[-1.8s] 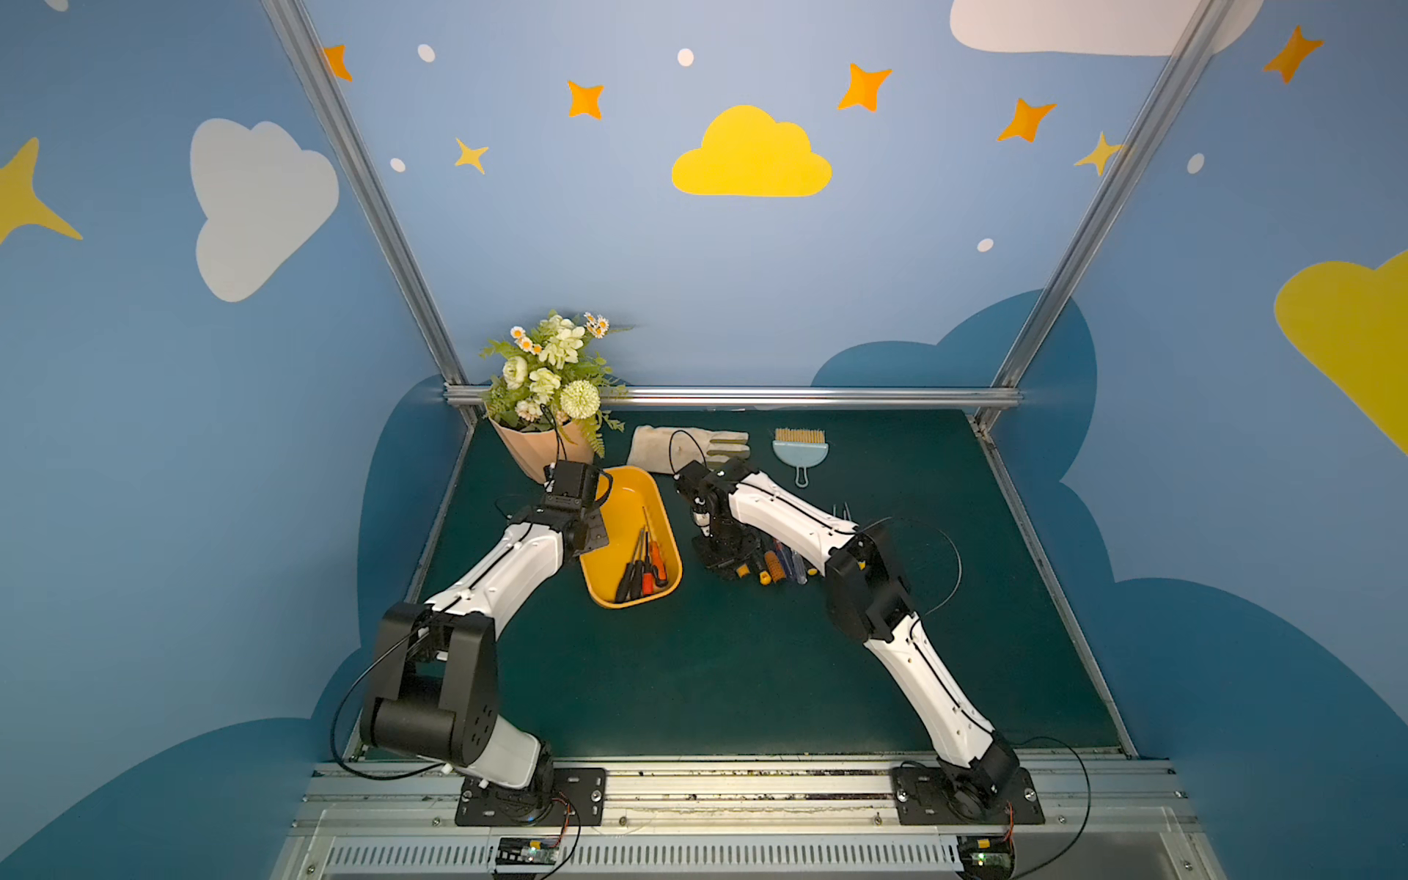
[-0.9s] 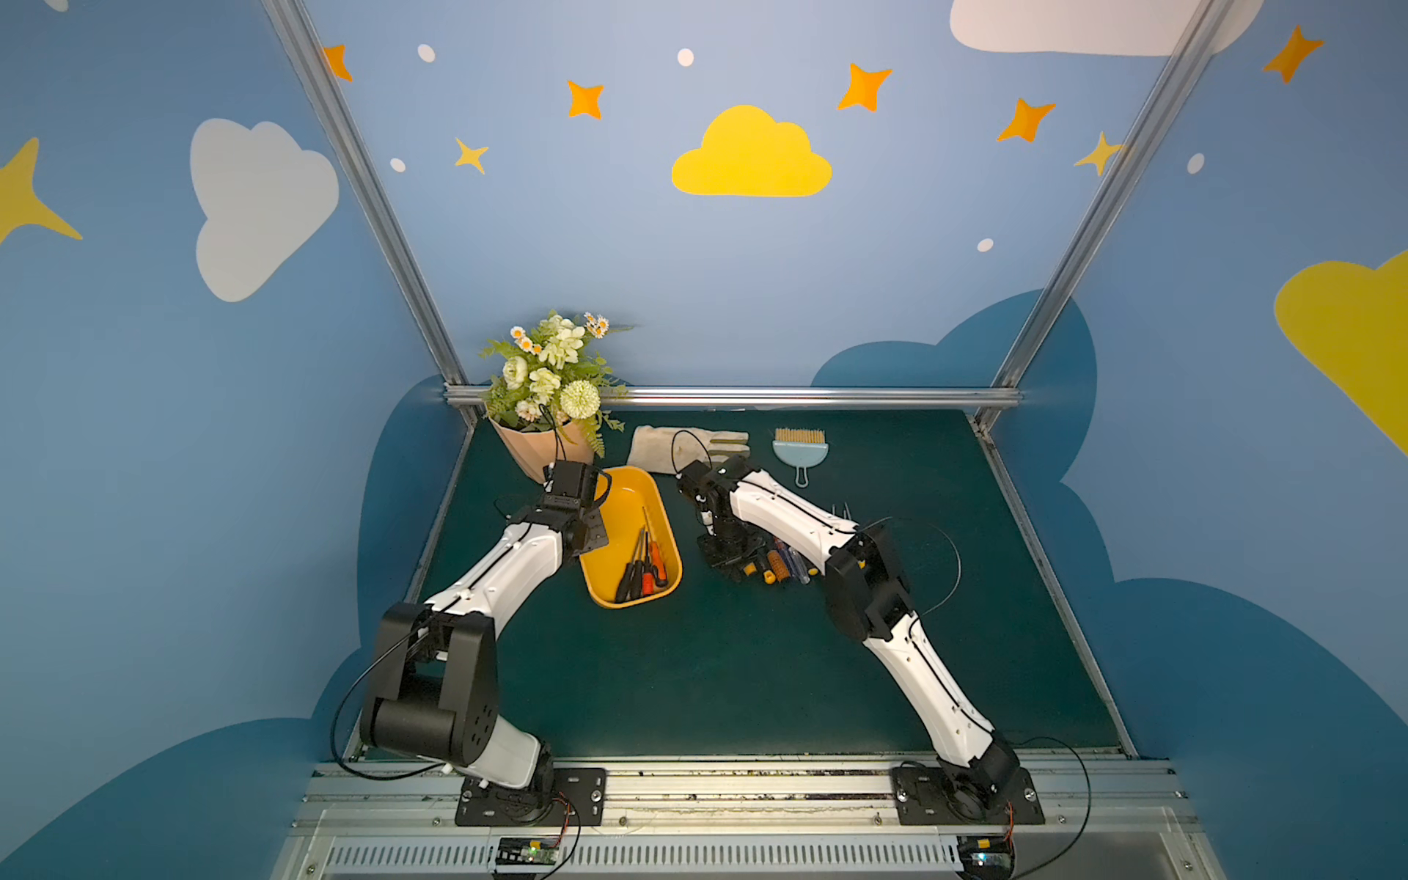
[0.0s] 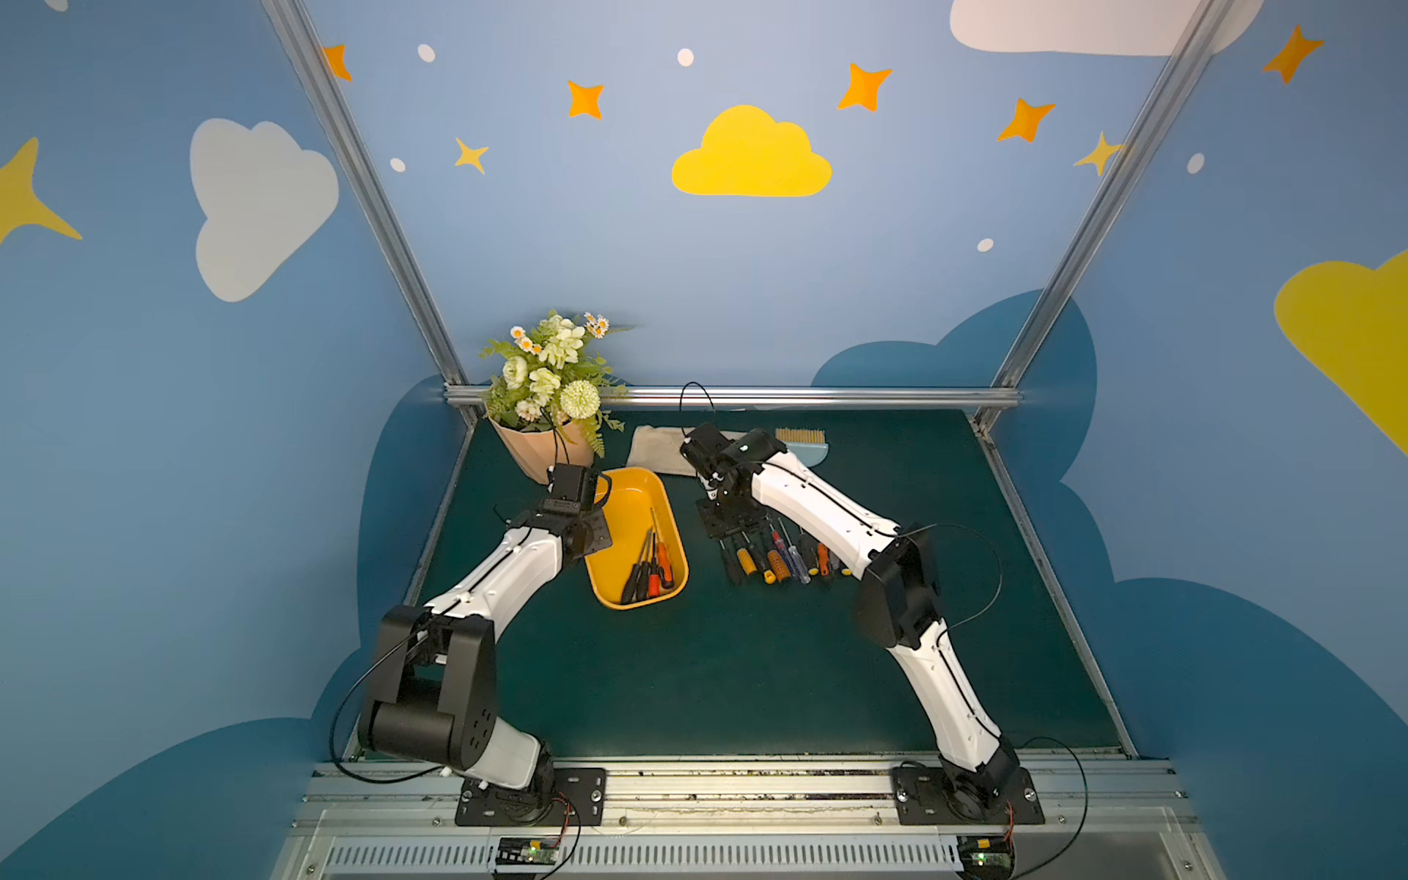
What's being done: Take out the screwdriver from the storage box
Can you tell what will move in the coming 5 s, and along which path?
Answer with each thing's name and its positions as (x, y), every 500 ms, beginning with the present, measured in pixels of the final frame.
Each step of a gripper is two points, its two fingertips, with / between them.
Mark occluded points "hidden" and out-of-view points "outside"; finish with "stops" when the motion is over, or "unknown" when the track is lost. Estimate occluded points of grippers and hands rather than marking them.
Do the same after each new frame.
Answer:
red screwdriver with black cap: (653, 572) (656, 574) (656, 572) (654, 572) (653, 570) (653, 568) (659, 555) (670, 537) (684, 539) (699, 547) (714, 554)
right gripper: (717, 532)/(737, 526) (691, 535)/(711, 528) (653, 572)/(673, 570) (648, 580)/(665, 578) (645, 581)/(662, 579) (648, 581)/(660, 579) (655, 568)/(666, 566) (666, 550)/(677, 548) (680, 551)/(691, 549) (694, 557)/(706, 554) (708, 563)/(721, 559)

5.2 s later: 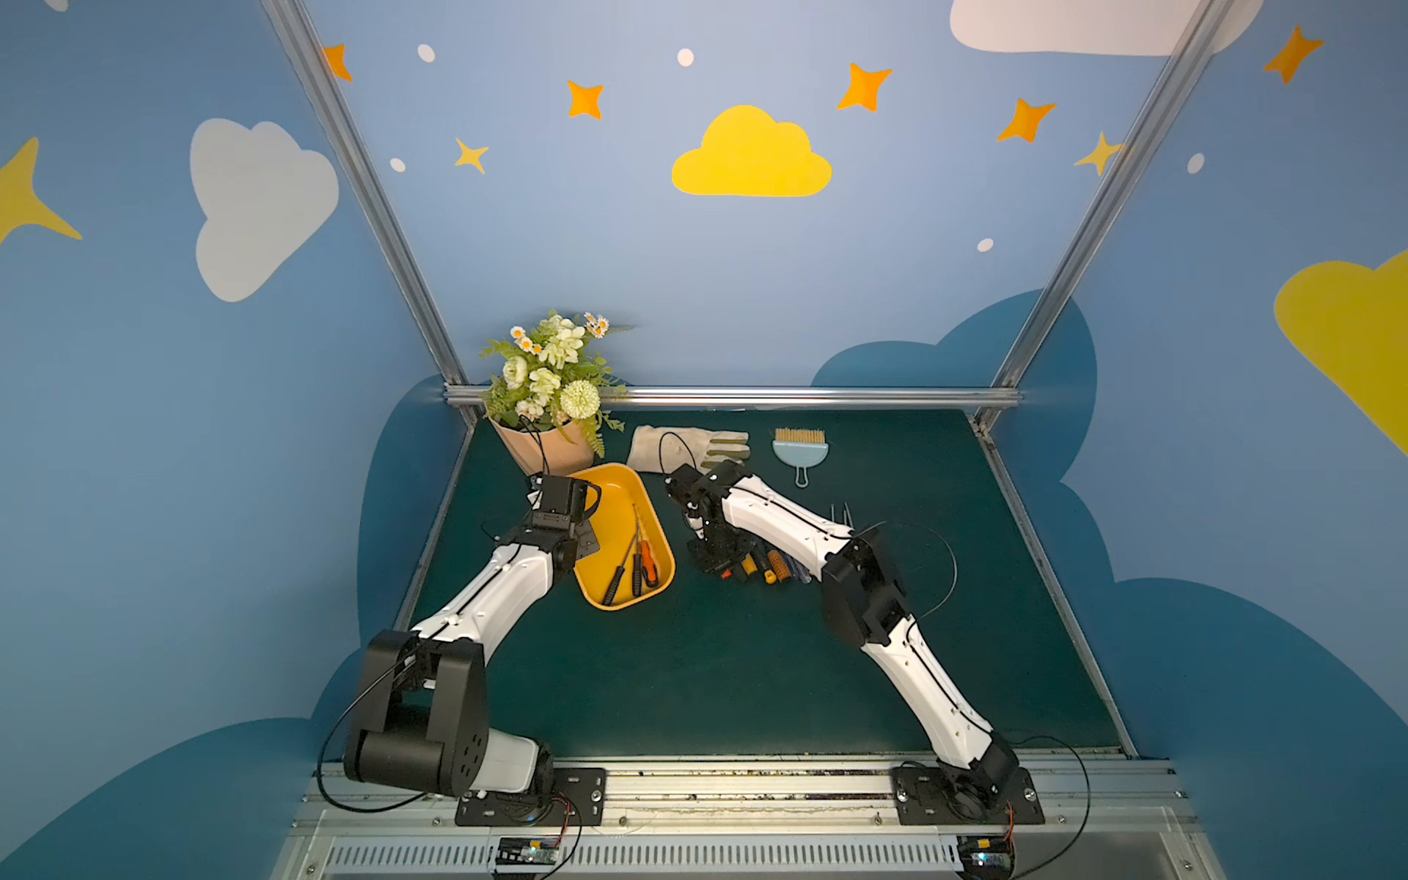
right gripper: (713, 565)/(726, 561) (713, 565)/(726, 561) (710, 563)/(726, 557) (708, 555)/(726, 548) (703, 541)/(721, 534) (665, 555)/(682, 551) (654, 565)/(672, 562) (648, 570)/(665, 568) stops

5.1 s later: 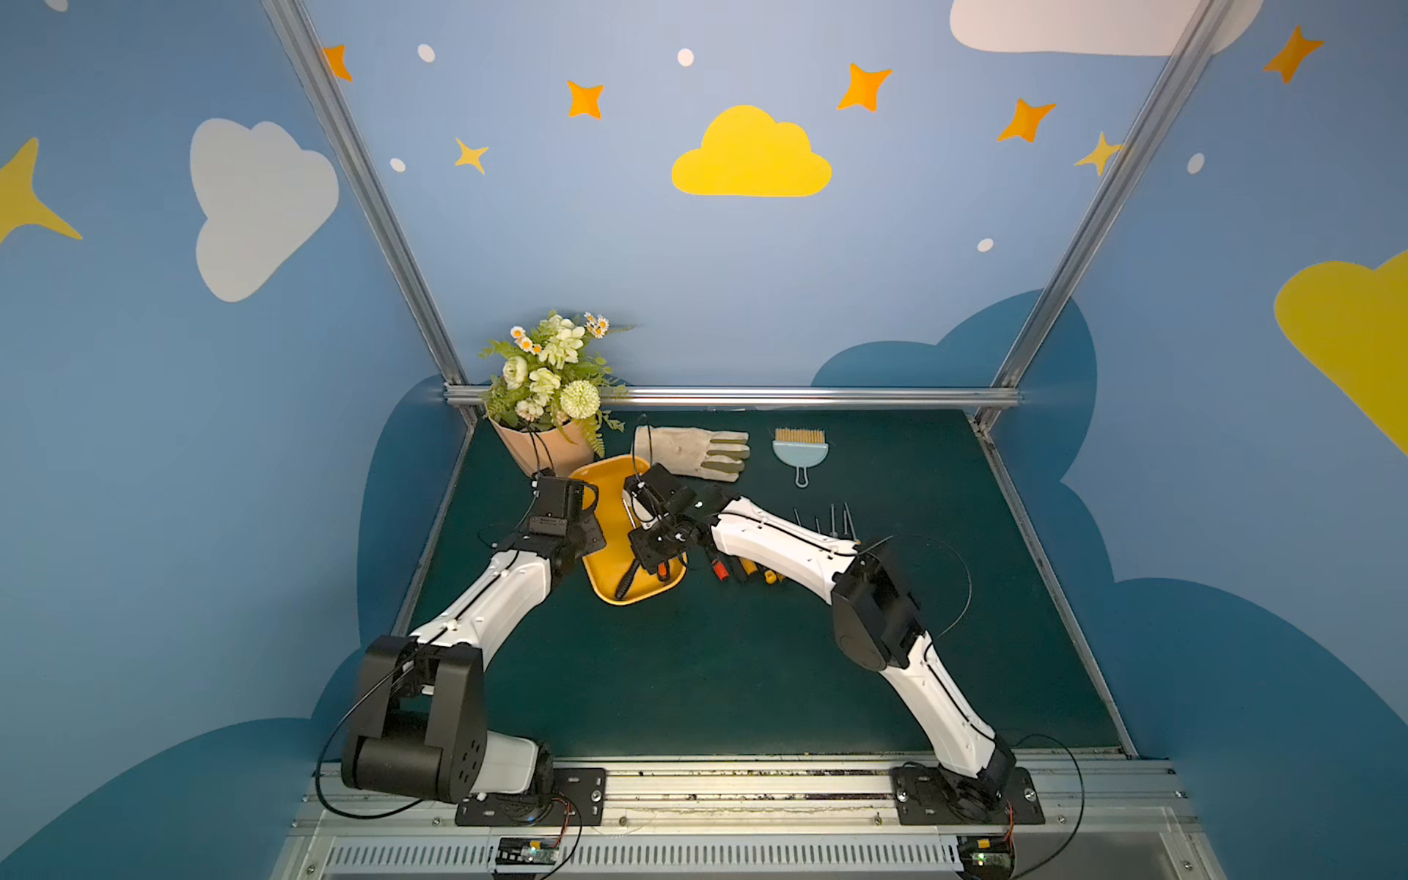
slim black screwdriver: (649, 543) (658, 530) (674, 528) (688, 540) (696, 549) (706, 546) stops
right gripper: (649, 561)/(660, 557) (658, 547)/(669, 542) (674, 543)/(685, 538) (688, 553)/(699, 549) (695, 562)/(706, 557) (704, 557)/(715, 552) (704, 557)/(715, 552) (702, 555)/(718, 550) (702, 540)/(719, 534) (691, 539)/(709, 532) (662, 550)/(680, 545)

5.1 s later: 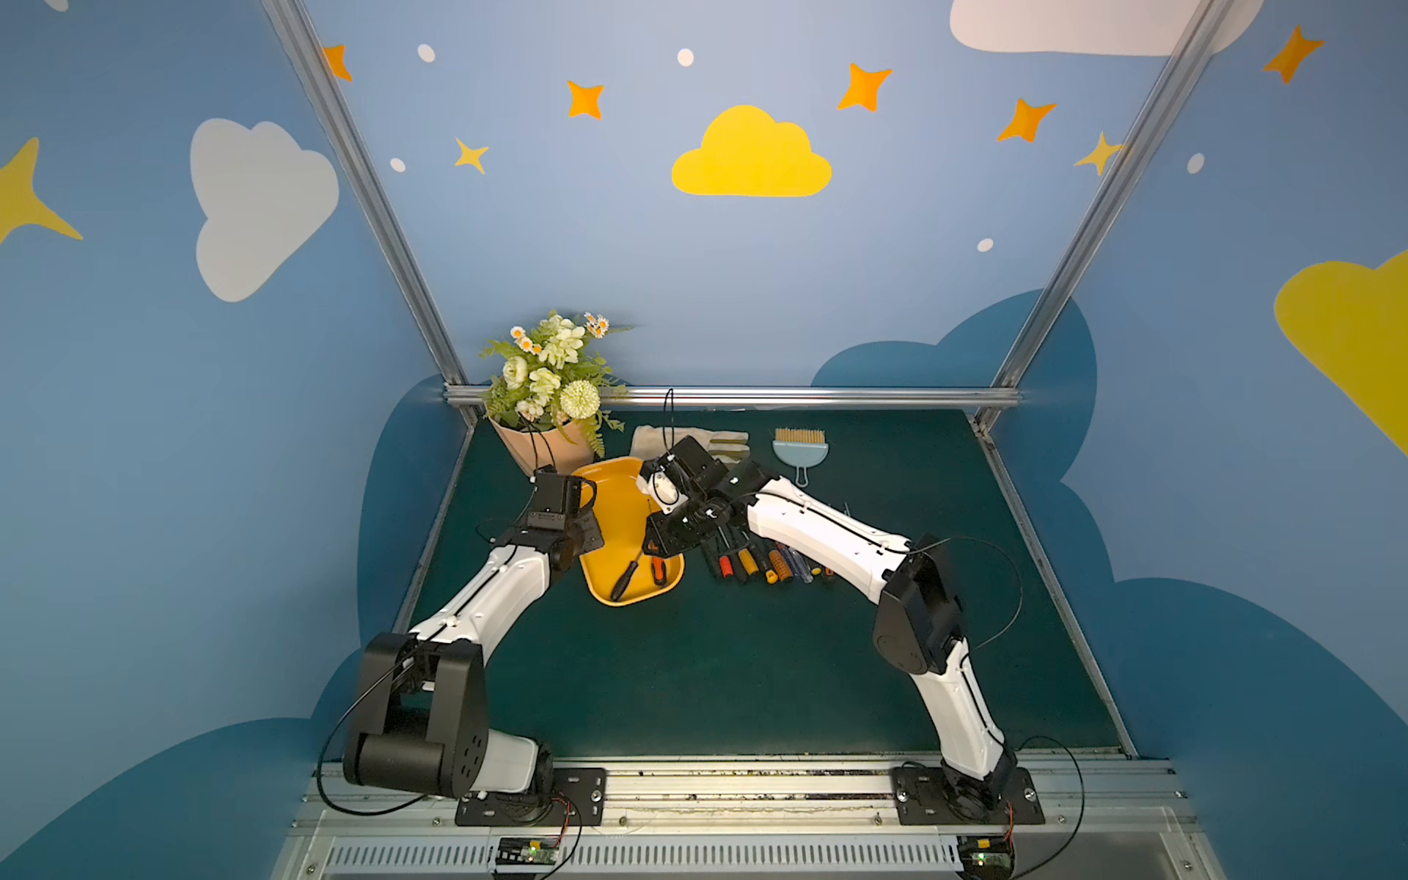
black-handled screwdriver: (629, 570) (631, 570) (634, 570) (634, 571) (634, 570) (634, 567) (636, 565) (640, 557) (657, 524) (676, 528) (687, 548)
right gripper: (656, 552)/(673, 548) (645, 563)/(662, 561) (638, 565)/(656, 562) (632, 570)/(649, 568) (629, 572)/(645, 570) (630, 573)/(642, 570) (631, 576)/(642, 572) (636, 568)/(647, 564) (654, 538)/(665, 536) (674, 541)/(685, 537) (685, 559)/(696, 555)

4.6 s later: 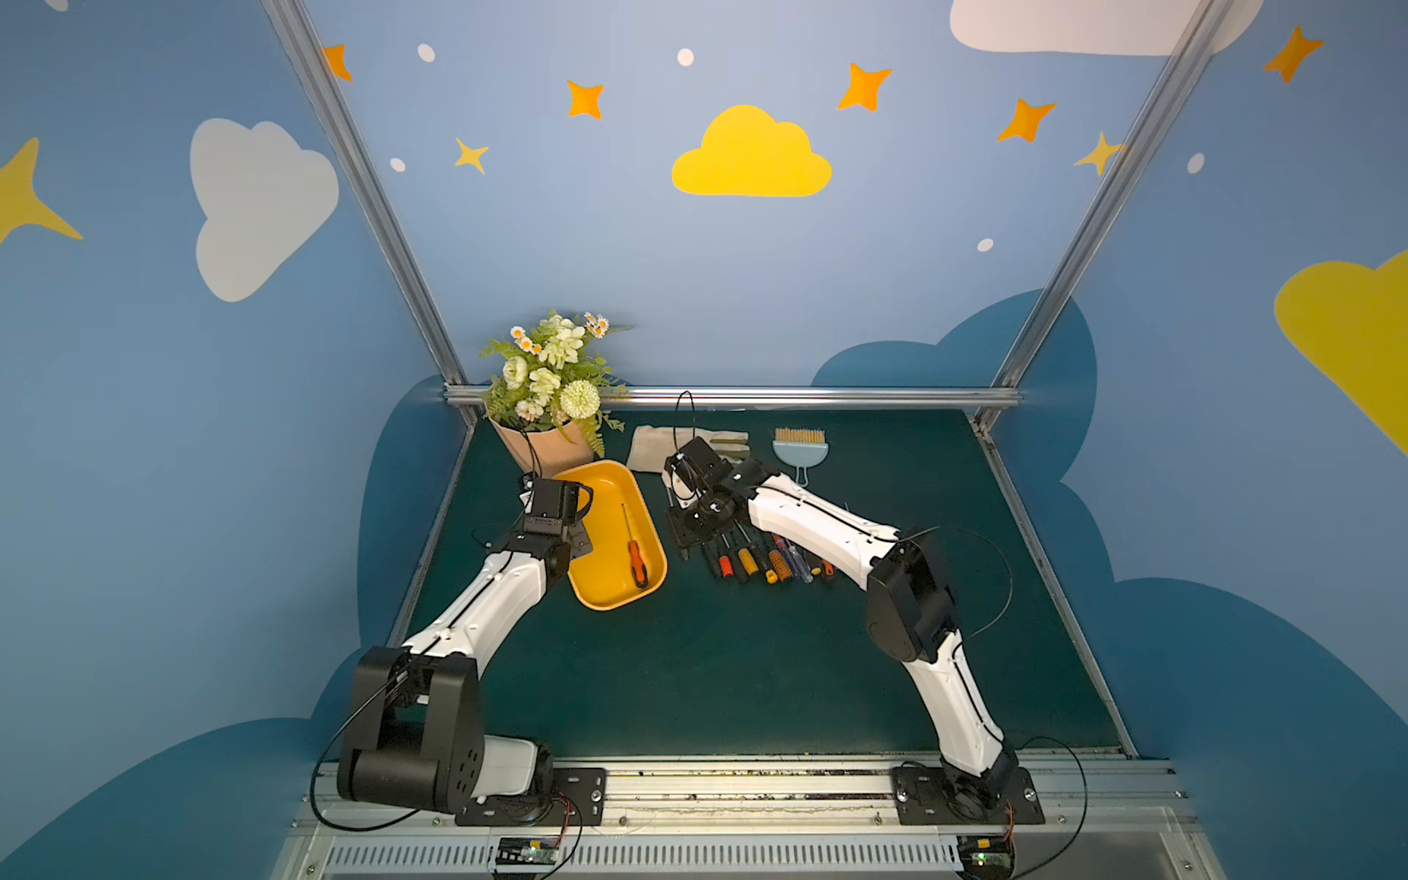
black-handled screwdriver: (680, 530) (689, 552) (695, 548) (706, 543) stops
right gripper: (678, 543)/(689, 539) (686, 563)/(697, 559) (691, 559)/(702, 554) (702, 554)/(713, 550) (698, 548)/(714, 543) (694, 534)/(712, 529) (681, 541)/(699, 536) (662, 562)/(680, 556) (647, 578)/(664, 572) stops

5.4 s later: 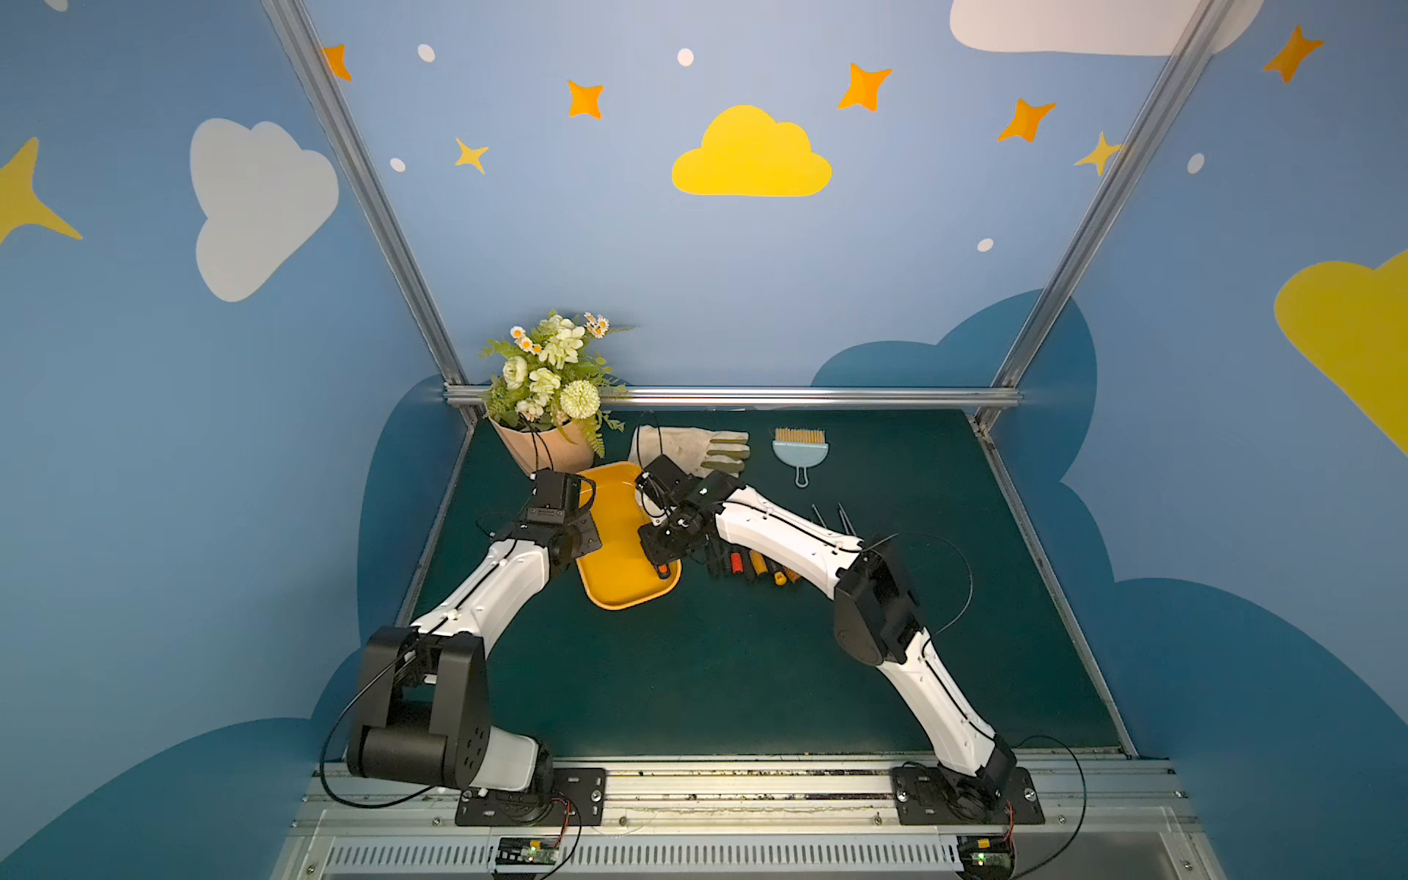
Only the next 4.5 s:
orange and black screwdriver: (658, 543) (664, 528) (682, 531) (694, 539) stops
right gripper: (656, 561)/(667, 557) (662, 548)/(673, 543) (679, 546)/(690, 542) (692, 552)/(703, 548) (697, 554)/(708, 550) (701, 550)/(714, 545) (700, 548)/(716, 544) (704, 541)/(722, 537) (739, 521)/(757, 517) (817, 516)/(835, 515)

